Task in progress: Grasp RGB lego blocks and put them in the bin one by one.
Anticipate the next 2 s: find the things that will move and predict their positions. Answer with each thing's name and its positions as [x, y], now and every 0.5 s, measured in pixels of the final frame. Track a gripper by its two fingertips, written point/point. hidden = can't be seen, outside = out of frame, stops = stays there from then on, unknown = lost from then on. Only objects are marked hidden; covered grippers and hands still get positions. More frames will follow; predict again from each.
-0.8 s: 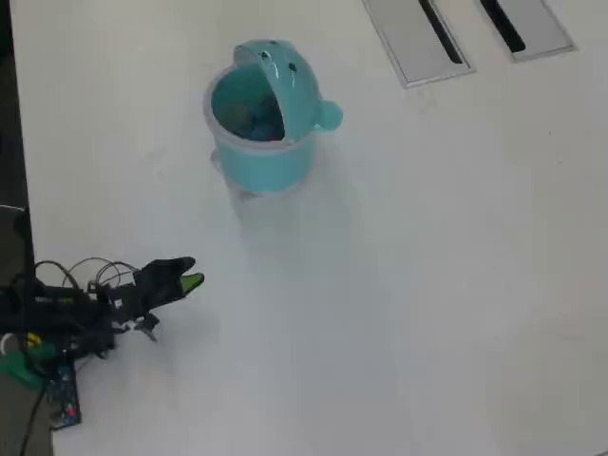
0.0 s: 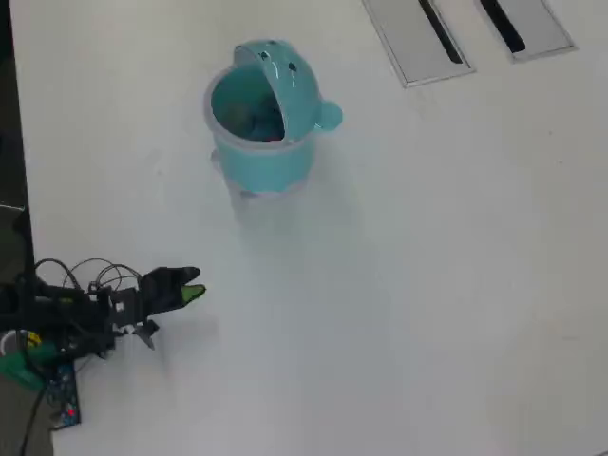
gripper: [204, 271]/[204, 284] [204, 287]/[195, 300] [201, 296]/[188, 308] stops

